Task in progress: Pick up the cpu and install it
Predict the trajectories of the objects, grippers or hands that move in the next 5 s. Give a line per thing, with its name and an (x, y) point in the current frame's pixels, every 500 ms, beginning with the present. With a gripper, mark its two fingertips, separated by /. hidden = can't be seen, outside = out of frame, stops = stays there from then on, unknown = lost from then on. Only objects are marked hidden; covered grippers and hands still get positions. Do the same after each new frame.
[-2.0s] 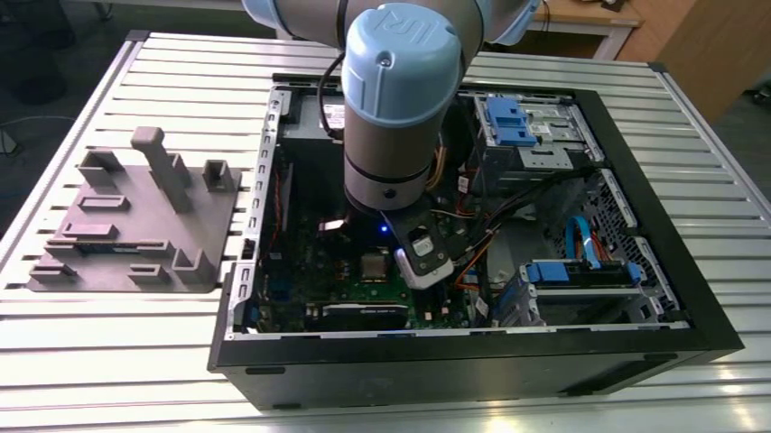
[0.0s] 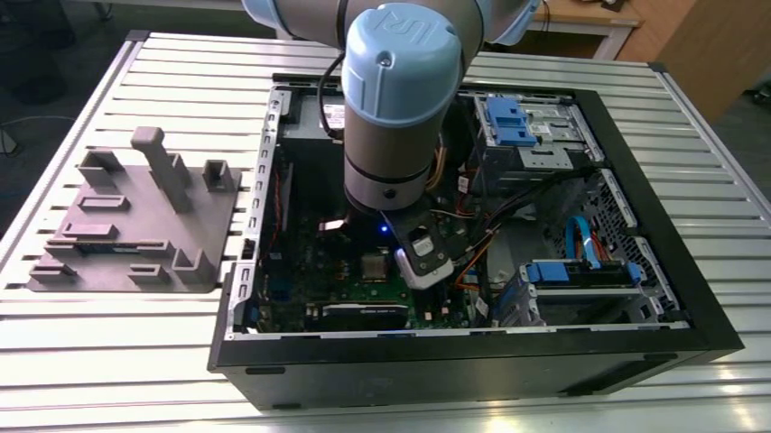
gripper: (393, 270)/(364, 270) (393, 270)/(364, 270) (393, 270)/(364, 270) (395, 270)/(363, 270) (396, 268)/(362, 268) (396, 262)/(362, 262) (387, 261)/(370, 261) (380, 261)/(377, 261) stops

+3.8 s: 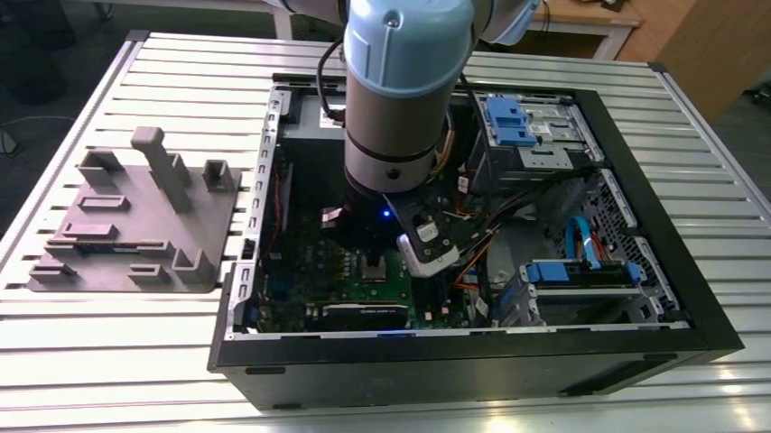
gripper: (378, 261)/(378, 261) (378, 261)/(378, 261) (378, 261)/(378, 261) (378, 259)/(378, 259) (379, 256)/(378, 256) (379, 247)/(379, 247) (379, 244)/(379, 244) (379, 245)/(379, 245) (378, 245)/(378, 245) (381, 245)/(381, 245) (386, 245)/(386, 245)

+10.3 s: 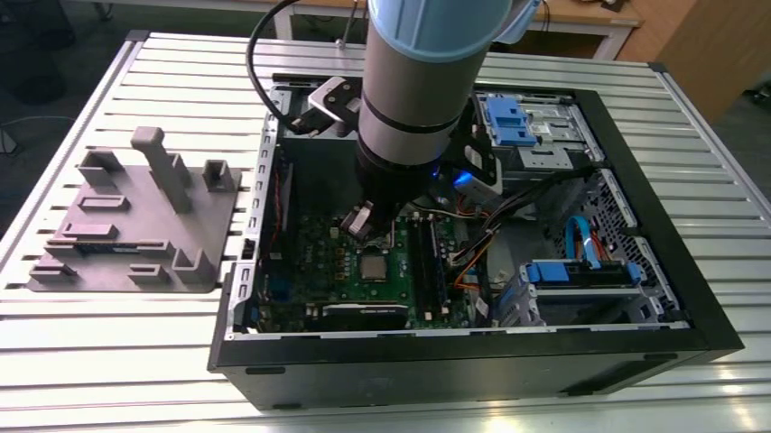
gripper: (384, 232)/(384, 232) (384, 232)/(384, 232) (384, 231)/(384, 231) (384, 223)/(384, 223) (386, 219)/(385, 219) (389, 214)/(389, 214) (389, 214)/(389, 214) (389, 214)/(389, 214) (389, 214)/(389, 214) (391, 208)/(391, 208) (395, 207)/(395, 207)

